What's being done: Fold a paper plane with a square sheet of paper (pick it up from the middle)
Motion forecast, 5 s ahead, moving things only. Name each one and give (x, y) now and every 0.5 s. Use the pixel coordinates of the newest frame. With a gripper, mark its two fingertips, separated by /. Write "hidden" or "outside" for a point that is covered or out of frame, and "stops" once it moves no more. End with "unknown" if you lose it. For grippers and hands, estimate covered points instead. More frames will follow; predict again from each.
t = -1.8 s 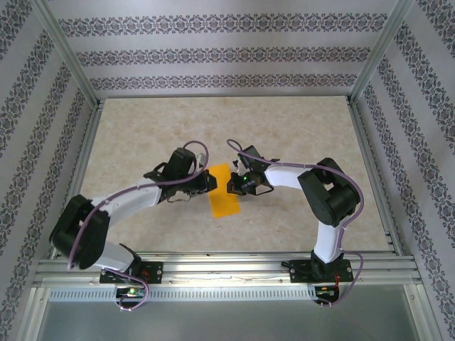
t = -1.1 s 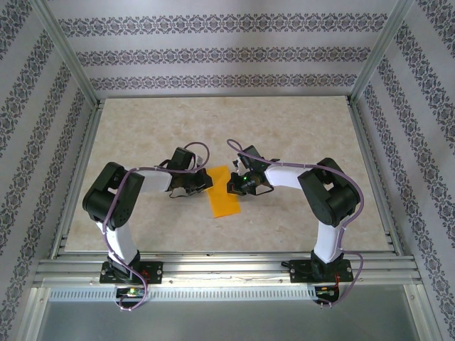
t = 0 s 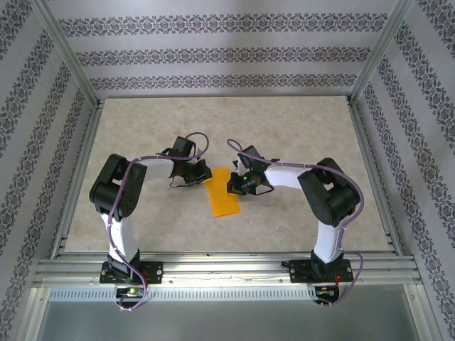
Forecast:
robot's left gripper: (210, 178)/(211, 178) (209, 175)/(210, 175) (209, 173)/(210, 172) (207, 170)/(209, 169) (206, 167)/(208, 166) (205, 165)/(207, 164) (206, 167)/(208, 166) (216, 201)/(218, 200) (215, 208)/(217, 207) (221, 212)/(223, 212) (214, 216)/(216, 215)

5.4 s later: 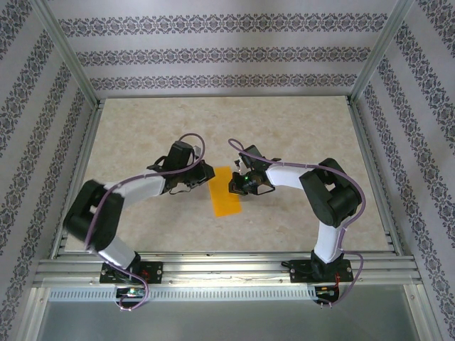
orange paper sheet: (224, 191) (224, 192) (226, 190) (226, 189) (225, 189) (225, 188) (225, 188) (227, 186) (229, 181) stops
robot's left gripper: (213, 176)/(215, 175) (216, 192)/(218, 191) (217, 192)/(219, 191) (219, 177)/(222, 176) (217, 174)/(219, 173) (217, 175)/(219, 173) (217, 174)/(219, 173) (220, 173)/(222, 172) (222, 169)/(225, 168) stops
robot's right gripper: (231, 191)/(231, 191) (231, 191)/(231, 191) (235, 188)/(237, 189) (247, 194)/(251, 196) (243, 195)/(248, 198) (237, 200)/(242, 204) (236, 201)/(241, 204) (231, 192)/(235, 196) (234, 185)/(238, 189) (232, 175)/(237, 179) (235, 180)/(237, 182)

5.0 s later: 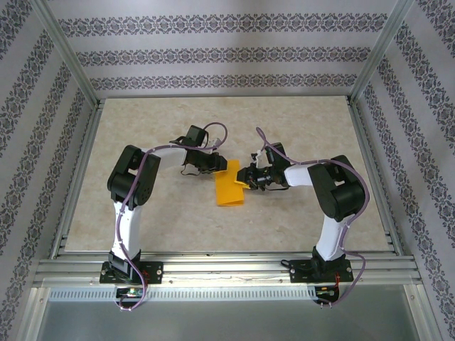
robot's left gripper: (223, 170)/(227, 169) (221, 161)/(229, 160) (219, 177)/(228, 181) (234, 194)/(242, 207) (234, 197)/(242, 211) (233, 197)/(241, 213) (232, 195)/(239, 210) (236, 192)/(242, 205) (237, 194)/(240, 200) (239, 196)/(239, 197) (237, 192)/(237, 192)

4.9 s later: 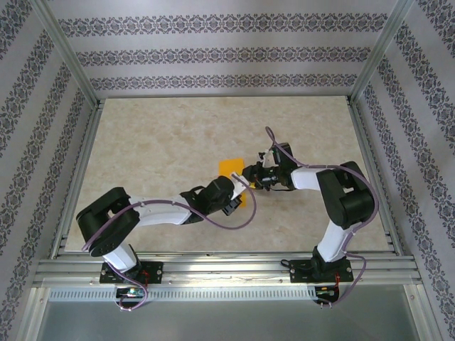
robot's left gripper: (238, 193)/(238, 193) (237, 192)/(237, 193) (237, 191)/(238, 191) (237, 190)/(237, 191) (229, 191)/(230, 191) (229, 192)/(229, 192) (229, 191)/(229, 191) (226, 190)/(226, 190) stops
robot's right gripper: (239, 177)/(242, 181) (250, 179)/(254, 182) (247, 195)/(247, 195) (245, 201)/(245, 201) (248, 200)/(249, 200) (243, 197)/(243, 197) (241, 200)/(241, 200) stops

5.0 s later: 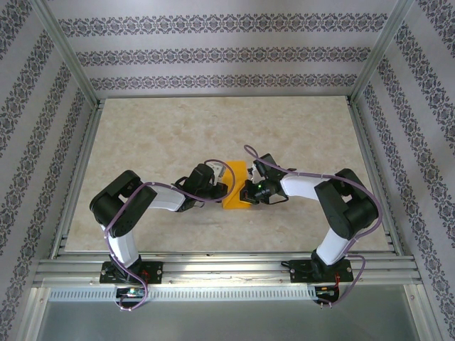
robot's left gripper: (226, 189)/(226, 189) (226, 189)/(226, 189) (226, 189)/(226, 189) (226, 189)/(226, 189) (226, 189)/(227, 189) (226, 189)/(227, 189) (227, 189)/(227, 189) (227, 189)/(227, 189) (227, 189)/(228, 189) (230, 179)/(231, 179) (237, 199)/(238, 199)
robot's right gripper: (240, 200)/(240, 200) (231, 189)/(231, 189) (231, 192)/(231, 192) (233, 187)/(233, 188) (238, 188)/(238, 188) (242, 183)/(243, 183) (245, 182)/(245, 182) (237, 183)/(237, 183) (239, 189)/(239, 189) stops

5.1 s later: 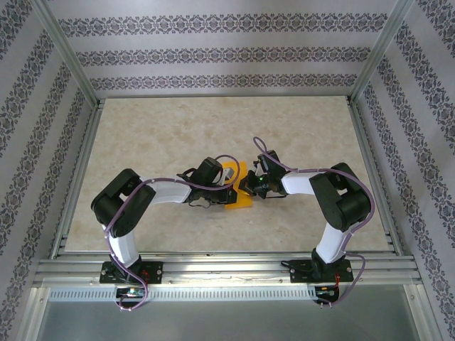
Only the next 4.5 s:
robot's left gripper: (237, 200)/(237, 200) (235, 202)/(235, 202) (234, 205)/(234, 205) (229, 212)/(229, 212) (238, 192)/(239, 192) (234, 201)/(234, 201) stops
robot's right gripper: (239, 189)/(239, 189) (239, 189)/(239, 189) (239, 189)/(239, 189) (239, 189)/(239, 189) (239, 189)/(239, 189) (239, 189)/(239, 189) (235, 193)/(235, 193) (248, 181)/(248, 181) (239, 178)/(239, 178) (241, 188)/(242, 188)

